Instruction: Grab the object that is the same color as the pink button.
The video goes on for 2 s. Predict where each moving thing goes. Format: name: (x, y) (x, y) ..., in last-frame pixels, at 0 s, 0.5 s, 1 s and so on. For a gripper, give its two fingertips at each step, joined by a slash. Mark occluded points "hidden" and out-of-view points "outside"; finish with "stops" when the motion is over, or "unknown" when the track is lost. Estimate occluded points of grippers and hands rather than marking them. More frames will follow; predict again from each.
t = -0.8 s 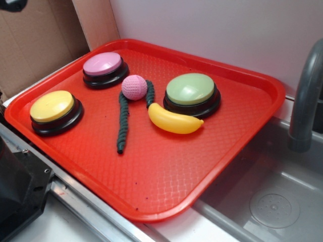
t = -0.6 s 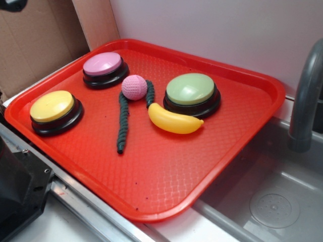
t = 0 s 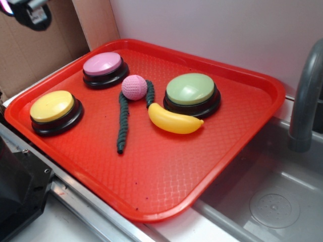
robot's right gripper: (20, 10)/(43, 21) (70, 29)/(86, 47) (105, 54)/(119, 74) (125, 69)/(138, 90) (135, 77)/(146, 95)

